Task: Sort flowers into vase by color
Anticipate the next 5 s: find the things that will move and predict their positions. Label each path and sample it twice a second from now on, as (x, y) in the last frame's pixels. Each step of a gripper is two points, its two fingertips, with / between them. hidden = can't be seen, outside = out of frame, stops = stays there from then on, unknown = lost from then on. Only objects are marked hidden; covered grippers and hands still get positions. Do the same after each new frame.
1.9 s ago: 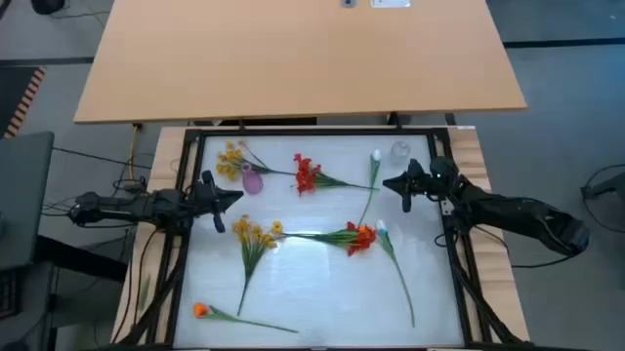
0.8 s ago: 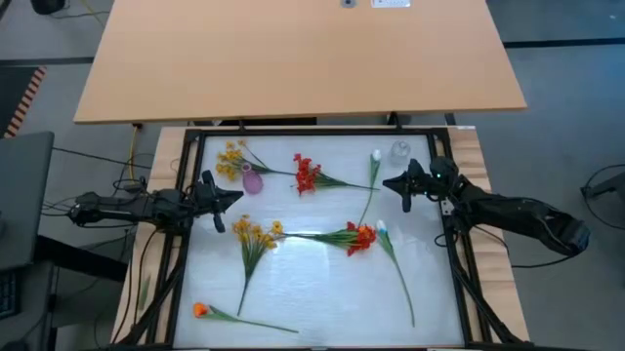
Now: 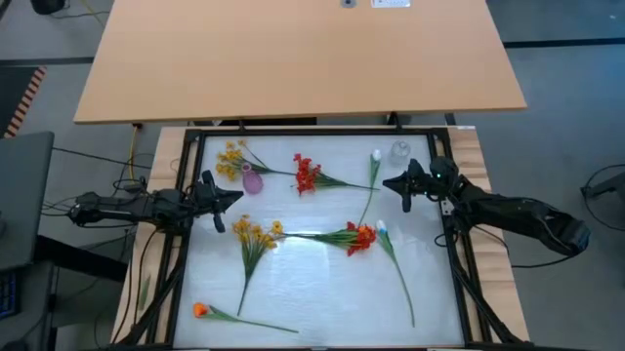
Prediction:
red flower bunch: (320, 177) (320, 177) (320, 177) (320, 177) (320, 177) (320, 177) (329, 177) (293, 130) (259, 118) (245, 121) (244, 129)
robot's left gripper: (244, 194)/(244, 194) (242, 189)/(242, 189) (241, 185)/(241, 185) (242, 191)/(242, 191) (246, 201)/(246, 201) (250, 206)/(251, 211) (252, 208)/(254, 215) (251, 210)/(252, 216) (250, 217)/(251, 223) stops
robot's right gripper: (382, 185)/(382, 183) (382, 184)/(382, 183) (380, 174)/(381, 173) (356, 154)/(356, 152) (340, 187)/(342, 182) (334, 190)/(339, 176) (343, 185)/(344, 184) (294, 149)/(294, 148) (244, 133)/(244, 132) (241, 132)/(241, 131) (240, 140)/(241, 139)

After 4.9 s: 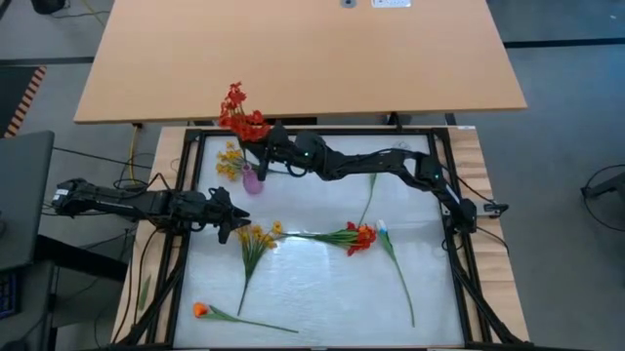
red flower bunch: (244, 128) (242, 133) (249, 151) stops
red flower bunch: (343, 238) (343, 238) (343, 238) (343, 238) (343, 238) (346, 240) (349, 250) (350, 249) (345, 254) (342, 261) (338, 267)
orange tulip: (334, 235) (334, 235) (334, 235) (334, 235) (334, 235) (336, 236) (337, 245) (334, 251) stops
robot's right gripper: (241, 139)/(241, 138) (241, 148)/(244, 142) (274, 174)/(277, 161) (322, 237)/(324, 222) (325, 255)/(331, 239) (336, 253)/(343, 239) (343, 253)/(343, 252) (343, 246)/(343, 245) (335, 232)/(338, 226) (326, 233)/(311, 226) (323, 237)/(309, 241)

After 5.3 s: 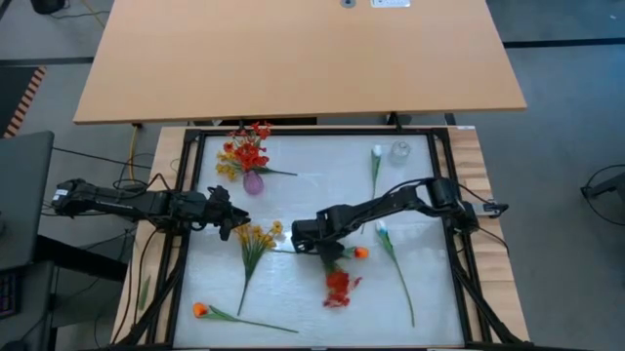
red flower bunch: (332, 275) (331, 276) (295, 229) (267, 192) (252, 168) (245, 164) (244, 157) (244, 149) (245, 146) (247, 149) (249, 153)
purple vase: (252, 180) (252, 180) (252, 180) (252, 180) (252, 180) (252, 180) (254, 181) (257, 181) (260, 182) (262, 184) (264, 185)
robot's left gripper: (249, 215)/(251, 220) (249, 215)/(251, 220) (249, 215)/(251, 220) (248, 208)/(250, 214) (239, 191)/(241, 198) (230, 178)/(233, 186) stops
robot's right gripper: (320, 240)/(306, 245) (320, 245)/(309, 247) (321, 224)/(320, 223) (254, 198)/(254, 197) (241, 183)/(241, 182) (241, 168)/(242, 167) (243, 161)/(244, 161) (245, 162)/(246, 161) (251, 166)/(252, 165) (250, 173)/(256, 162) (255, 186)/(260, 171)

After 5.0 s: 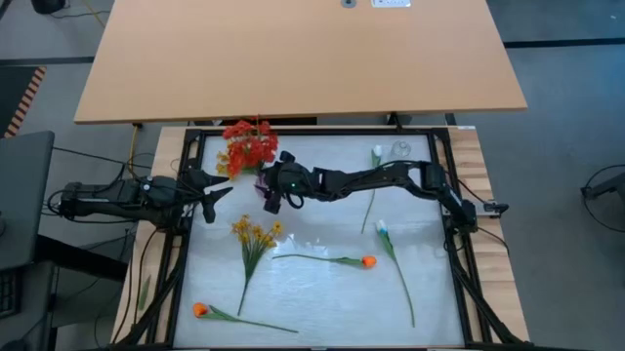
robot's left gripper: (230, 180)/(233, 188) (230, 178)/(233, 186) (229, 177)/(233, 185) (229, 177)/(232, 184) (229, 177)/(232, 184) (229, 177)/(232, 184) (229, 177)/(233, 185) (238, 189)/(241, 197) (242, 197)/(243, 205) (242, 199)/(243, 208) (242, 202)/(243, 211)
robot's right gripper: (255, 186)/(260, 171) (258, 188)/(263, 173) (249, 171)/(256, 155) (252, 161)/(252, 161) (257, 164)/(258, 161) (273, 196)/(276, 179) (337, 237)/(342, 221) (331, 272)/(333, 253) (318, 282)/(336, 278) (316, 256)/(332, 265) (314, 253)/(329, 262)

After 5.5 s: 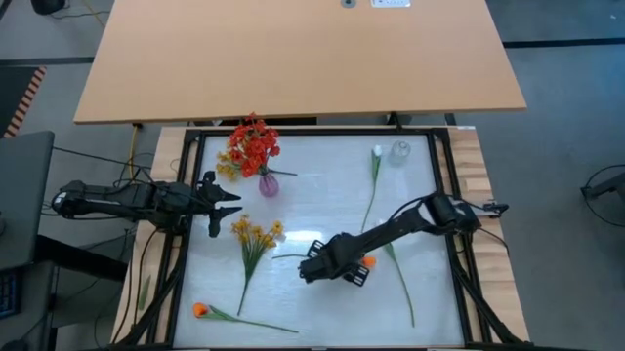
red flower bunch: (257, 150) (257, 150) (257, 150) (257, 150) (257, 150) (257, 150) (257, 150) (257, 150) (257, 150) (251, 149) (231, 144)
red flower bunch: (255, 155) (255, 155) (255, 155) (255, 155) (255, 155) (255, 155) (255, 155) (255, 155) (255, 155) (249, 154) (227, 148)
orange tulip: (336, 260) (332, 245) (335, 235) (317, 202) (293, 164) (291, 142) (288, 144) (280, 148) stops
purple vase: (269, 183) (269, 183) (269, 183) (269, 183) (269, 183) (269, 183) (269, 183) (269, 183) (269, 183) (263, 183) (243, 179)
white tulip: (375, 176) (375, 176) (371, 161) stops
robot's left gripper: (242, 199)/(243, 207) (241, 198)/(242, 206) (240, 196)/(242, 204) (240, 195)/(242, 203) (236, 177)/(240, 183) (230, 168)/(235, 171) (230, 168)/(234, 171) (230, 170)/(235, 172) (232, 172)/(236, 175) stops
robot's right gripper: (329, 259)/(344, 268) (325, 235)/(340, 243) (340, 231)/(341, 231) (317, 174)/(317, 174) (290, 152)/(290, 152) (289, 147)/(289, 147) (285, 144)/(285, 144) (278, 148)/(278, 148) stops

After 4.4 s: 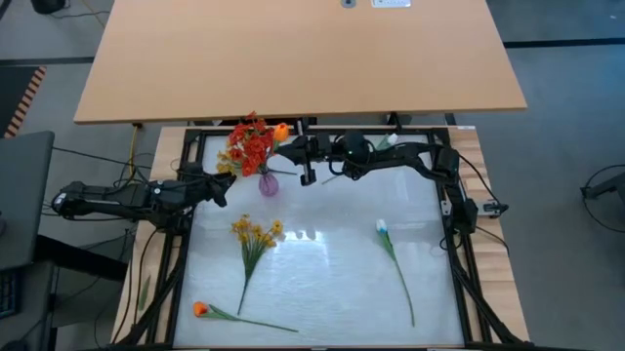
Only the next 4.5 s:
red flower bunch: (256, 150) (231, 144) (230, 144) (230, 144) (232, 145) (233, 146) stops
red flower bunch: (254, 155) (228, 148) (227, 148) (227, 148) (228, 149) (230, 150) stops
orange tulip: (275, 144) (277, 147) (281, 147) (281, 147) (277, 153) (272, 158) (268, 164) (265, 167) (264, 167) (255, 166)
purple vase: (269, 183) (243, 179) (241, 178) (241, 178) (244, 180) (246, 182) (249, 183) (253, 187) stops
robot's left gripper: (232, 173)/(237, 176) (232, 174)/(237, 177) (231, 179)/(239, 185) (221, 167)/(237, 177) (232, 161)/(247, 171) (243, 169)/(248, 173) (246, 172)/(249, 175) stops
robot's right gripper: (274, 148)/(274, 148) (277, 149)/(277, 149) (278, 152)/(278, 152) (277, 153)/(277, 152) (277, 153)/(277, 153) (268, 155)/(267, 154) (263, 161)/(263, 161) (260, 163)/(260, 163) (260, 164)/(260, 164) (252, 165)/(252, 165)

